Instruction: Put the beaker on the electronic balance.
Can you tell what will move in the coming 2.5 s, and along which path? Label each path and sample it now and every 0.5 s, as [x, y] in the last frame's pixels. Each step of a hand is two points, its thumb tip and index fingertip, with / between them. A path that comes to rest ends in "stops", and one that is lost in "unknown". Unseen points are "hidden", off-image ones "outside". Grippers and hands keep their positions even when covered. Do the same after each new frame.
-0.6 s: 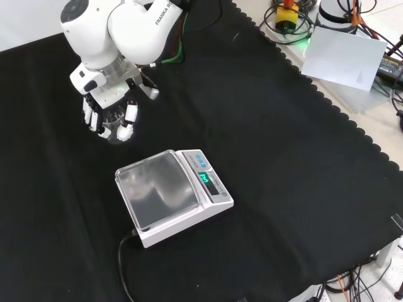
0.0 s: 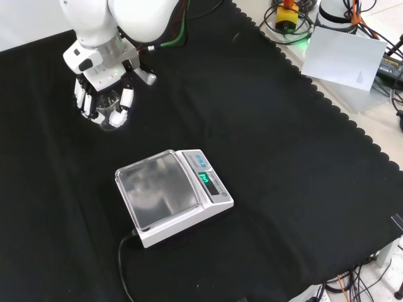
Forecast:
clear glass beaker: [108, 111] [123, 124] [139, 136] [160, 156] [168, 174] [169, 182]
white five-fingered robot hand: [114, 123]/[101, 120] [130, 134]/[117, 134] [147, 146]/[134, 147] [168, 166]/[156, 169] [176, 185]/[165, 186] [176, 193]/[166, 194]

